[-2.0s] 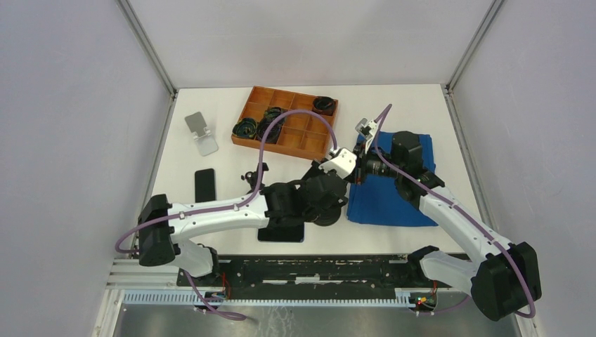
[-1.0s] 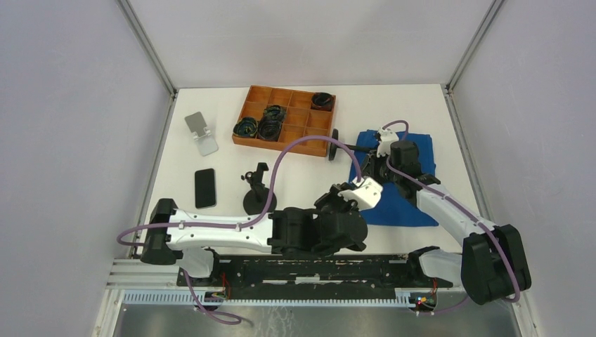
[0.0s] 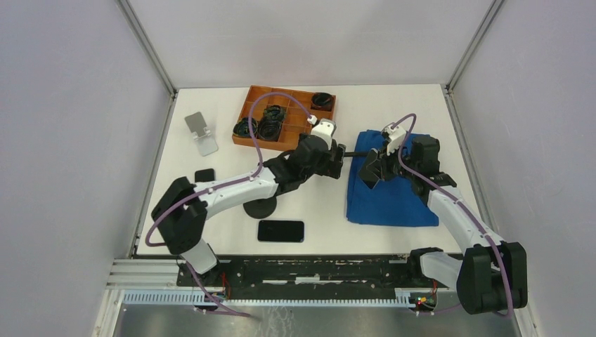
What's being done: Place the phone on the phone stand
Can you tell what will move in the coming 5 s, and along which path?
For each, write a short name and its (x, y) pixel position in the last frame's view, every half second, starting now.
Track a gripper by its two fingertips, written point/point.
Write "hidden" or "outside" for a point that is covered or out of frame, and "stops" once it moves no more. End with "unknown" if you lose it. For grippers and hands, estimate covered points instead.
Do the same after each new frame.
black phone with light edge: (372, 170) (371, 171) (370, 172) (367, 173) (359, 179) (359, 180) (369, 179) (380, 178) (384, 179) stops
black round-base phone stand: (354, 155) (353, 152) (352, 150) (352, 150) (341, 128) (322, 128) (324, 154) (328, 183) (335, 198) (341, 199) (347, 199)
robot's left gripper: (317, 155)/(342, 163) (324, 151)/(345, 152) (329, 147)/(338, 147) (332, 146)/(335, 146) (318, 131)/(321, 130) (294, 129)/(297, 129) (306, 155)/(308, 156) (313, 178)/(315, 180) (321, 189)/(322, 190) (322, 193)/(323, 194) (330, 188)/(331, 189)
robot's right gripper: (368, 166)/(370, 165) (367, 167)/(369, 166) (366, 167)/(368, 166) (361, 170)/(363, 169) (354, 179)/(355, 177) (353, 179)/(354, 177) (369, 171)/(370, 170) (379, 174)/(380, 174) (379, 174)/(384, 172) (390, 163)/(408, 150) (376, 193)/(380, 164)

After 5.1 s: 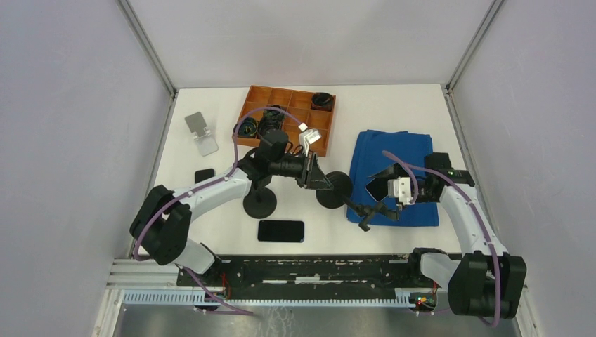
black round-base phone stand: (348, 198) (352, 197) (354, 199) (355, 205) (353, 202) (352, 193) (351, 191) (349, 191) (343, 190) (337, 187) (333, 186)
robot's left gripper: (332, 187)/(333, 188) (339, 186)/(339, 187) (343, 190)/(344, 190) (335, 177)/(341, 181) (320, 170)/(330, 179) (324, 173)/(341, 182) (333, 164)/(344, 168) (337, 165)/(342, 168) (333, 163)/(338, 166) (324, 161)/(329, 164) (320, 159)/(325, 163)
robot's right gripper: (367, 208)/(366, 178) (355, 219)/(351, 191) (349, 206)/(348, 199) (350, 210)/(348, 204) (349, 204)/(348, 199) (347, 195)/(347, 190) (346, 195)/(346, 190) (345, 194)/(345, 189) (339, 191)/(339, 187) (332, 188)/(333, 184) (329, 186)/(329, 183)

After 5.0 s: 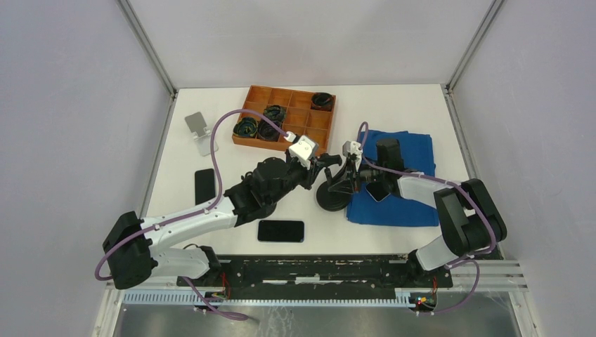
black round-base phone stand: (333, 186) (332, 186) (327, 186) (322, 185) stops
robot's left gripper: (320, 159)/(325, 163) (319, 160)/(323, 164) (317, 159)/(322, 164) (319, 160)/(323, 165) (313, 155)/(323, 164) (298, 142)/(321, 157) (291, 157)/(313, 171) (292, 161)/(314, 173) (293, 161)/(315, 173) (296, 163)/(317, 175) (299, 164)/(319, 175)
robot's right gripper: (329, 186)/(329, 183) (328, 186)/(328, 183) (323, 186)/(323, 182) (328, 183)/(332, 164) (359, 171)/(367, 148) (380, 174)/(396, 154) (396, 175)/(414, 169) (398, 179)/(407, 180) (395, 183)/(403, 186) (395, 181)/(398, 185) (395, 179)/(396, 180)

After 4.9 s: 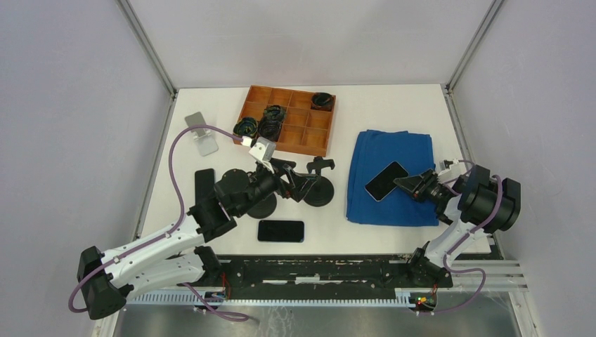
black phone with light edge: (386, 181) (390, 173) (384, 165) (368, 167) (352, 173) (336, 184) (333, 186) (327, 190) (325, 197) stops
robot's left gripper: (297, 163)/(317, 175) (301, 165)/(320, 176) (305, 173)/(322, 185) (301, 176)/(316, 189) (308, 174)/(321, 189) (318, 185)/(324, 196) (329, 192)/(330, 196) (330, 199)/(330, 199) (318, 205)/(318, 205) (320, 210)/(320, 210) (320, 210)/(320, 210)
robot's right gripper: (395, 179)/(396, 182) (397, 176)/(397, 176) (403, 161)/(403, 161) (385, 152)/(385, 152) (364, 164)/(364, 163) (346, 175)/(346, 175) (341, 178)/(341, 177) (341, 184)/(339, 174) (332, 205)/(326, 179) (328, 206)/(322, 187) (327, 206)/(323, 193)

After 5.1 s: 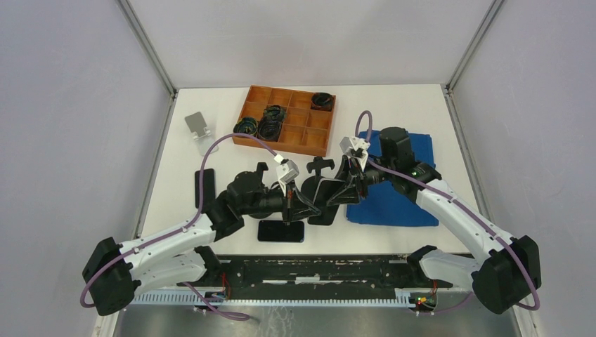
black phone with light edge: (326, 202) (333, 192) (354, 187) (356, 188) (356, 188) (356, 188) (354, 188) (338, 185) (330, 185) (328, 190) (324, 198)
black round-base phone stand: (319, 183) (319, 183) (319, 183) (319, 183) (319, 183) (319, 183) (321, 188) (324, 191) (325, 195) (326, 198) (328, 200)
robot's left gripper: (321, 210)/(321, 210) (317, 200)/(320, 207) (297, 168)/(315, 177) (298, 169)/(318, 175) (305, 165)/(316, 168) (307, 166)/(313, 168) (310, 167)/(310, 167) (314, 169)/(314, 169) (317, 171)/(317, 171) (317, 173)/(317, 173) (319, 177)/(319, 177)
robot's right gripper: (326, 203)/(323, 195) (329, 195)/(328, 192) (354, 183)/(354, 181) (357, 185)/(357, 183) (357, 186)/(357, 183) (357, 186)/(357, 183) (357, 186)/(356, 184) (342, 188)/(341, 185) (326, 183)/(325, 180) (323, 189)/(322, 186) (323, 199)/(322, 196)

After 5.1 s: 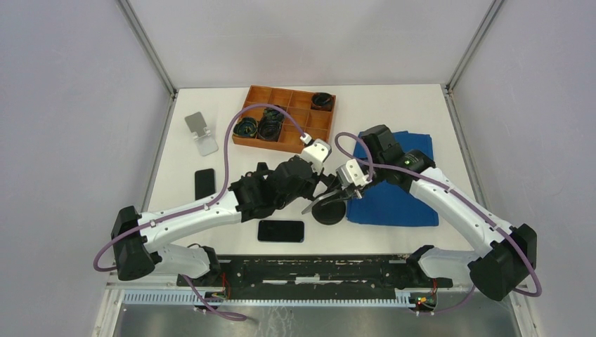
black phone with light edge: (322, 199) (325, 196) (325, 192) (327, 185) (328, 181) (328, 178) (328, 176) stops
black round-base phone stand: (329, 200) (329, 201) (329, 202) (328, 199) (326, 194) (325, 192) stops
robot's left gripper: (320, 178)/(320, 178) (319, 178)/(319, 178) (319, 178)/(319, 178) (316, 175)/(316, 175) (315, 169)/(315, 169) (314, 166)/(314, 166) (313, 166)/(313, 166) stops
robot's right gripper: (320, 202)/(319, 198) (321, 199)/(319, 196) (320, 193)/(319, 190) (323, 185)/(322, 182) (325, 176)/(325, 173) (324, 173)/(324, 170) (326, 170)/(326, 168) stops

